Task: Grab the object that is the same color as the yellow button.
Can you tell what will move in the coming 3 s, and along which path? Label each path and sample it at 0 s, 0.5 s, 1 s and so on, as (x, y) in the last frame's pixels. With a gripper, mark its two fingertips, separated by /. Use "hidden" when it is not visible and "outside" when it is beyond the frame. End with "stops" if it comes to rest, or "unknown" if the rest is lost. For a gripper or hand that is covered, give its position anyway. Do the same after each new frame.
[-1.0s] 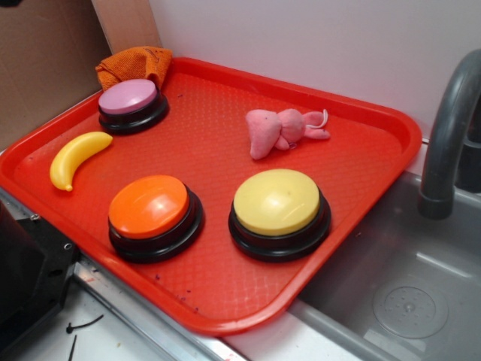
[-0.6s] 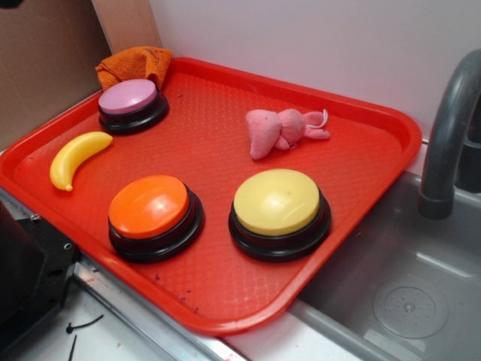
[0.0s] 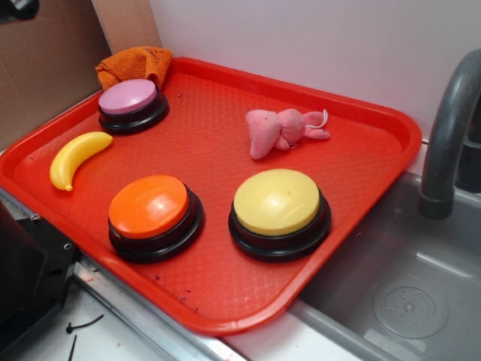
yellow toy banana: (76, 156) (76, 156) (76, 156) (76, 155) (75, 154) (76, 123) (79, 72)
robot's right gripper: outside/(24, 13) outside/(43, 55) (21, 109)/(74, 105) (49, 148)/(99, 146) (60, 166)/(101, 162) (65, 157)/(95, 156) (72, 85)/(104, 83)

